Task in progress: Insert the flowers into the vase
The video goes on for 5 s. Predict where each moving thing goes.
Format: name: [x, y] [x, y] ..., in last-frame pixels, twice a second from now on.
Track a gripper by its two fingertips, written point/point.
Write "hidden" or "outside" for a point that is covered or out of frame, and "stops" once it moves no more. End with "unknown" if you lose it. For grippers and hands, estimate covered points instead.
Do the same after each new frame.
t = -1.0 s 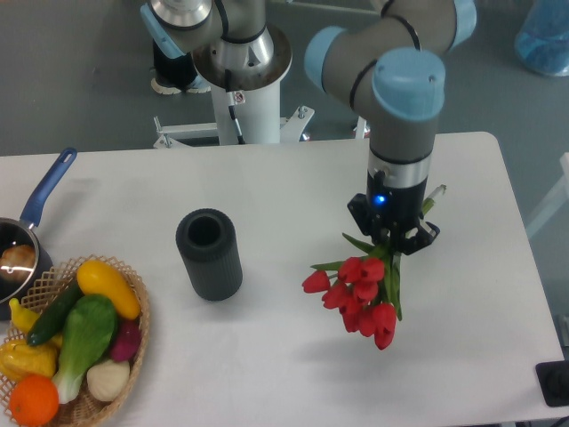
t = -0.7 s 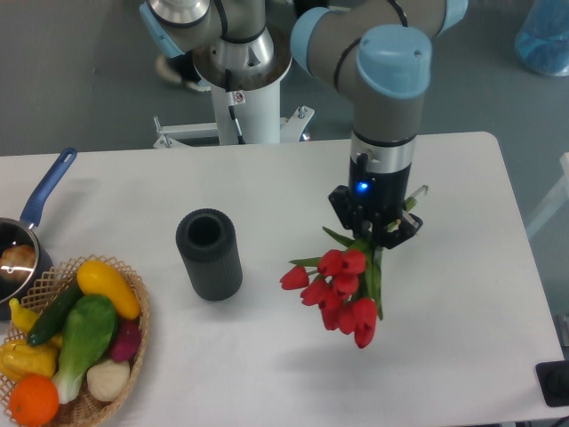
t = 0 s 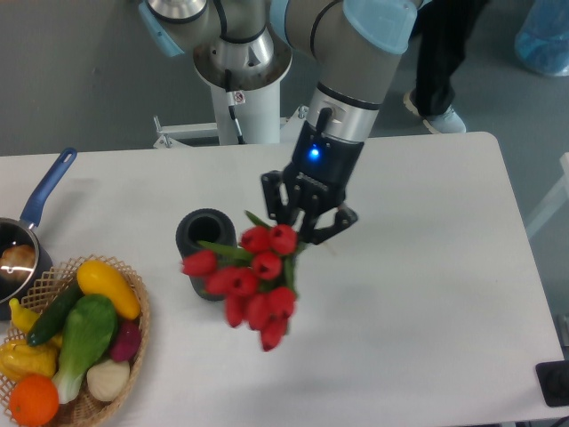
bouquet of red tulips: [253, 275] [187, 226] [174, 177] [170, 179] [167, 186] [167, 200] [169, 218] [172, 229] [185, 209] [195, 192] [195, 191]
gripper: [287, 257]/[287, 257] [216, 227]/[216, 227] [192, 188]/[192, 188] [188, 188]/[188, 188] [187, 196]/[187, 196] [186, 208]/[186, 208] [186, 226]/[185, 226] [198, 240]/[186, 226] [236, 246]/[197, 206] [297, 215]/[252, 186] [383, 191]/[329, 173]

